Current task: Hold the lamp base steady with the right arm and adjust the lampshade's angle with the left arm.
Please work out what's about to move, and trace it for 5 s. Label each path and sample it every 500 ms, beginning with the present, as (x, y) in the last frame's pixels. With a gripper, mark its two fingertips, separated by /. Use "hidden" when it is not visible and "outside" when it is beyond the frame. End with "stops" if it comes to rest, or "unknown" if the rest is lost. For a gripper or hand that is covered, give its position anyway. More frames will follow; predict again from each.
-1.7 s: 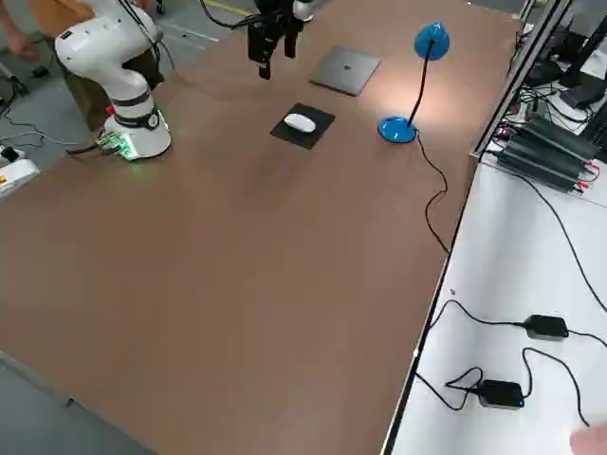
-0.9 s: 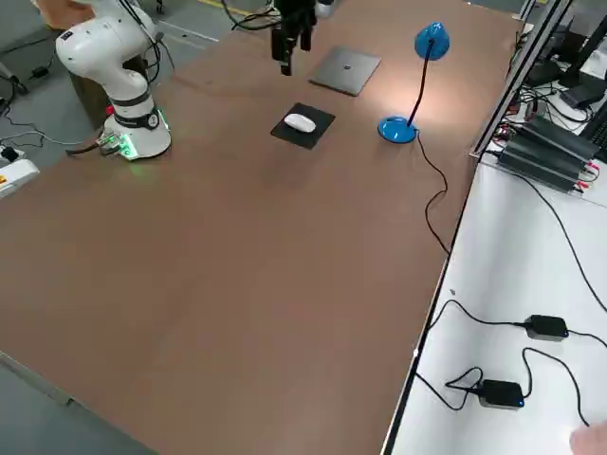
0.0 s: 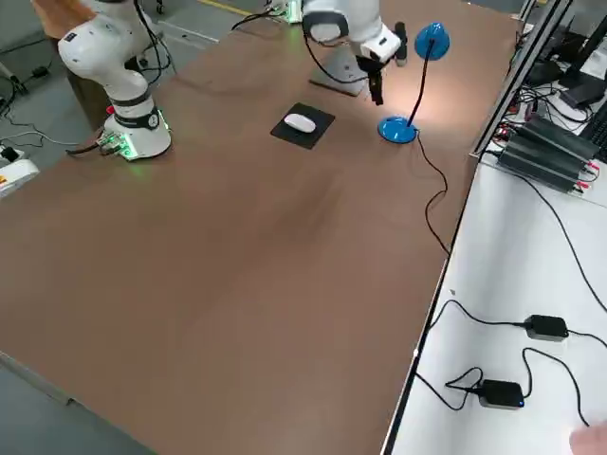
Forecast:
left gripper: (380, 104)/(375, 100) (391, 114)/(386, 111) (402, 125)/(398, 122) (409, 130)/(405, 127) stops
right gripper: outside outside outside outside outside (430, 0)/(458, 8) (424, 10)/(451, 20) (423, 17)/(451, 26) (423, 21)/(452, 29) (422, 25)/(452, 32) (422, 28)/(452, 34)

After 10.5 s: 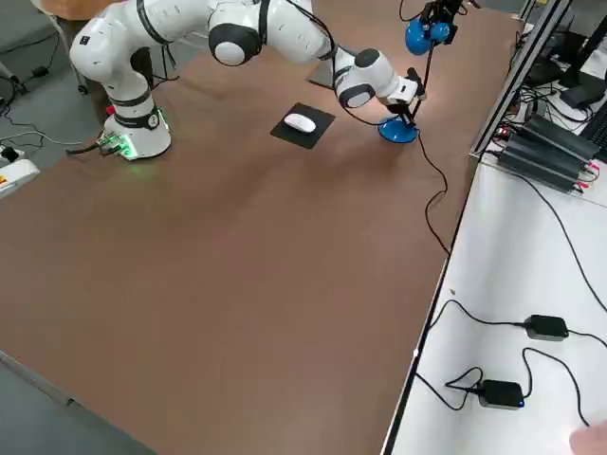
left gripper: (412, 126)/(408, 123) (412, 126)/(408, 123) (412, 126)/(408, 123) (412, 126)/(408, 123) (412, 127)/(408, 124) (414, 129)/(410, 126) (415, 131)/(411, 128) (416, 133)/(412, 130) (409, 123)/(404, 121) (384, 112)/(379, 109) (335, 102)/(330, 99)
right gripper: (427, 31)/(443, 42) (427, 30)/(443, 41) (428, 29)/(442, 40) (428, 27)/(443, 38) (427, 23)/(450, 31) outside outside outside outside outside outside

